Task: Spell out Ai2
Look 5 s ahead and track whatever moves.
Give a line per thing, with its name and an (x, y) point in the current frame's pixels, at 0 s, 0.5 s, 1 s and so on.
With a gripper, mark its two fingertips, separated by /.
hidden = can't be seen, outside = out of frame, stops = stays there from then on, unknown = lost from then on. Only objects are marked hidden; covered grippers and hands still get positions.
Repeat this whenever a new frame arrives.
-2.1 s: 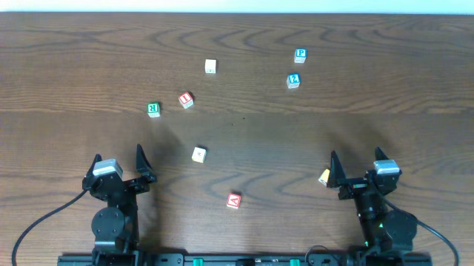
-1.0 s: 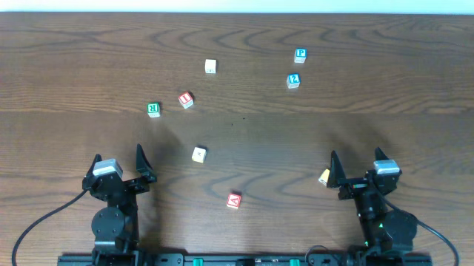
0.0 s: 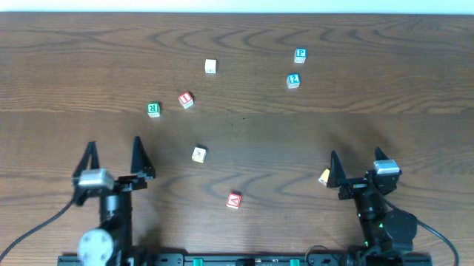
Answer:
red letter I block: (186, 100) (186, 100) (186, 100) (186, 100) (186, 100) (186, 100) (186, 100) (186, 100) (186, 100) (185, 101) (204, 106)
robot's left gripper: (90, 141)/(133, 138) outside/(79, 158) (0, 38)/(88, 53) (106, 33)/(152, 41) (139, 72)/(173, 64) (166, 96)/(194, 80) (176, 100)/(200, 80) (176, 104)/(196, 86) (176, 108)/(190, 95) (181, 104)/(188, 99) (199, 99)/(208, 99)
robot's right gripper: (334, 152)/(374, 148) (378, 146)/(431, 141) (449, 70)/outside (333, 55)/(368, 63) (297, 83)/(337, 83) (302, 86)/(342, 89) (301, 105)/(339, 108) stops

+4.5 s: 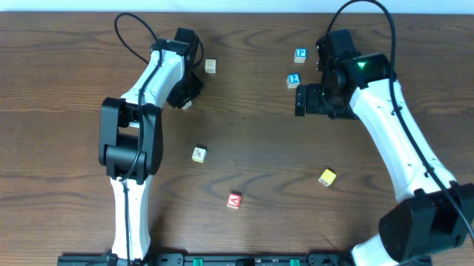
red letter I block: (185, 101) (204, 106) (224, 111) (240, 115) stops
robot's left gripper: (181, 104)/(188, 99) (199, 99)/(208, 99) (223, 111)/(232, 112) (238, 117)/(246, 118) (236, 116)/(252, 118) (234, 117)/(251, 119) (207, 81)/(245, 93) (132, 139)/(181, 156) (131, 186)/(174, 196) (184, 207)/(210, 183) (224, 213)/(243, 183)
robot's right gripper: (301, 109)/(339, 111) (301, 108)/(339, 111) (301, 108)/(339, 111) (301, 109)/(339, 112) (301, 109)/(339, 112) (301, 109)/(339, 112) (301, 108)/(339, 111) (316, 106)/(359, 110) (324, 116)/(368, 119) (324, 119)/(368, 123) (325, 125)/(369, 129)

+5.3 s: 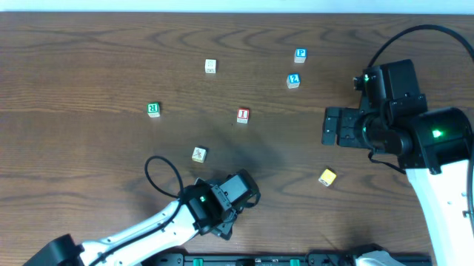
robot's left gripper: (231, 221)/(246, 190) (235, 210)/(246, 186) (233, 211)/(245, 187) (232, 210)/(241, 193) (232, 207)/(239, 193) (235, 203)/(238, 196) (227, 193)/(231, 187) (224, 158)/(231, 155) (200, 125)/(210, 125) (204, 111)/(213, 112) (218, 115)/(227, 115)
robot's right gripper: (325, 126)/(370, 130) (326, 131)/(371, 134) (326, 132)/(371, 136) (326, 133)/(371, 136) (326, 133)/(371, 136) (327, 133)/(372, 137) (328, 133)/(374, 136) (330, 131)/(375, 134) (330, 129)/(375, 133) (329, 128)/(375, 131) (325, 136)/(368, 139)

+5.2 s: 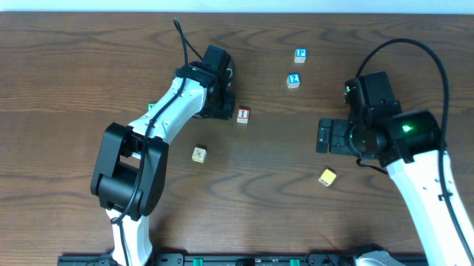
robot's left gripper: (219, 111)/(227, 112) (218, 110)/(228, 111) (217, 111)/(227, 112) (217, 110)/(226, 111) (216, 112)/(229, 114) (215, 106)/(230, 107) (195, 101)/(207, 102) (192, 117)/(203, 117) (201, 111)/(212, 111) (200, 108)/(213, 107) (206, 109)/(219, 109)

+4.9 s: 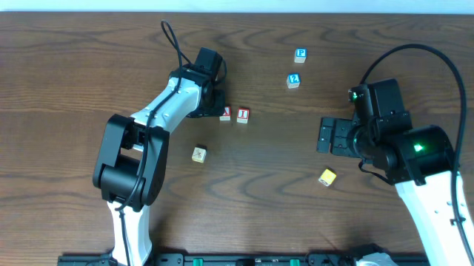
robot's left gripper: (205, 109)/(218, 109) (209, 109)/(222, 108) (213, 108)/(225, 107) (213, 108)/(226, 108) (214, 108)/(227, 108) (197, 107)/(211, 106) (142, 91)/(185, 91) (136, 96)/(182, 97) (138, 99)/(183, 100) (145, 99)/(188, 100) (145, 99)/(188, 100)
robot's right gripper: (322, 133)/(365, 138) (322, 133)/(365, 138) (322, 133)/(365, 138) (322, 133)/(364, 138) (322, 133)/(365, 138) (323, 131)/(367, 136) (321, 104)/(364, 110) (315, 69)/(360, 67) (284, 74)/(319, 70) (279, 85)/(310, 81) (282, 83)/(306, 80)

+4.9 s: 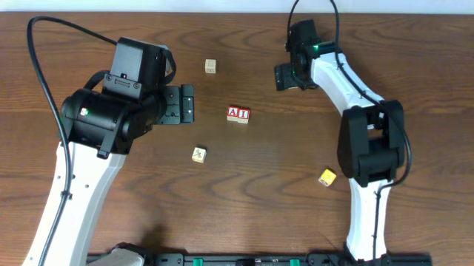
blue number 2 block: (293, 81) hidden hidden (298, 82) hidden hidden hidden hidden hidden hidden (264, 118)
robot's left gripper: (145, 99)/(188, 100) (145, 99)/(189, 100) (145, 99)/(189, 100) (145, 101)/(188, 102) (146, 111)/(189, 112) (145, 115)/(189, 120) (141, 116)/(186, 122) (139, 116)/(184, 121) (140, 111)/(185, 116) (141, 109)/(186, 113) (138, 109)/(184, 112)
robot's right gripper: (281, 82)/(308, 79) (288, 81)/(303, 79) (293, 80)/(301, 79) (294, 80)/(302, 80) (315, 61)/(325, 61) (307, 122)/(317, 122) (282, 124)/(291, 126) (270, 123)/(278, 126) (263, 113)/(270, 115) (263, 117)/(270, 119) (259, 116)/(272, 118)

